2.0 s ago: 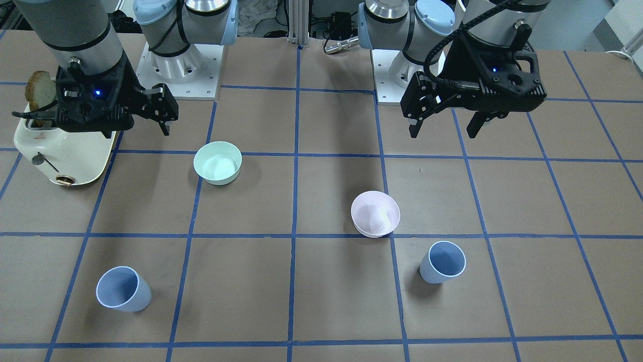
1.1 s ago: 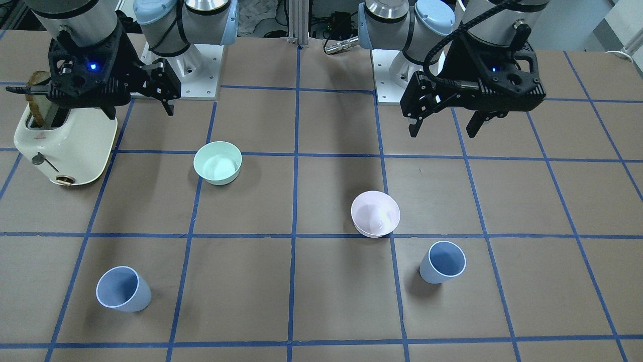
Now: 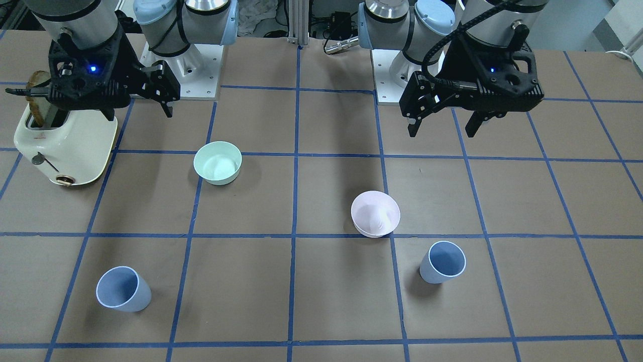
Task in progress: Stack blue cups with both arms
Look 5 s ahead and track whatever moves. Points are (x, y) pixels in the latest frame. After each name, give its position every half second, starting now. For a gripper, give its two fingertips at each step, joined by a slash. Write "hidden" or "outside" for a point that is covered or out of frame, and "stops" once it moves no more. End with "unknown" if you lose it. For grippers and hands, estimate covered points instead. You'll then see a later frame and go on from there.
blue cup: (124, 289) (124, 289) (124, 289) (124, 289) (124, 289) (124, 289) (120, 273) (115, 248) (113, 230) (118, 223) (140, 223)
blue cup: (442, 262) (442, 262) (442, 262) (442, 262) (442, 262) (442, 262) (405, 267) (346, 274) (307, 279) (299, 279) hidden
robot's left gripper: (465, 135)/(413, 135) (468, 155)/(417, 157) (464, 223)/(419, 227) (456, 250)/(416, 255) (444, 261)/(414, 265) (428, 268)/(426, 268) (395, 276)/(393, 277) (326, 280)/(324, 281) (287, 280)/(285, 281) (283, 279)/(280, 280) (311, 282)/(281, 291)
robot's right gripper: (168, 115)/(115, 118) (156, 139)/(102, 141) (97, 199)/(42, 204) (94, 263)/(42, 268) (111, 285)/(64, 290) (120, 286)/(79, 291) (111, 282)/(101, 283) (102, 264)/(99, 264) (93, 227)/(91, 227) (99, 225)/(97, 225) (121, 225)/(119, 225)

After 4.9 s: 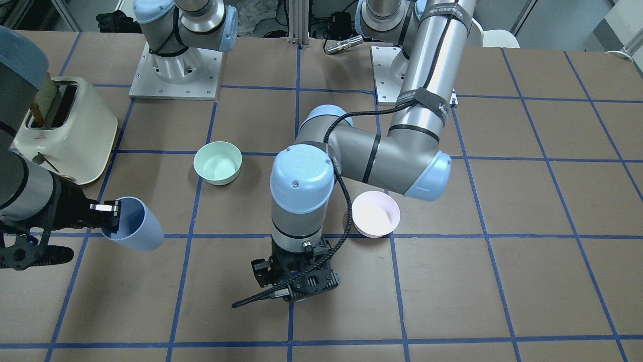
blue cup: (135, 223) (184, 225) (233, 231) (277, 239) (294, 257) (293, 265) (293, 274) stops
robot's left gripper: (305, 280)/(277, 288) (376, 274)/(327, 280) (436, 214)/(382, 214) (469, 161)/(415, 162) (457, 132)/(407, 133) (450, 120)/(403, 121) (460, 137)/(411, 138) stops
robot's right gripper: (117, 225)/(115, 225) (172, 221)/(170, 221) (237, 228)/(235, 228) (273, 242)/(270, 241) (276, 252)/(274, 251) (277, 253)/(274, 253) (290, 257)/(260, 251) (267, 253)/(219, 245) (201, 195)/(150, 192) (192, 149)/(145, 146) (183, 135)/(134, 130)

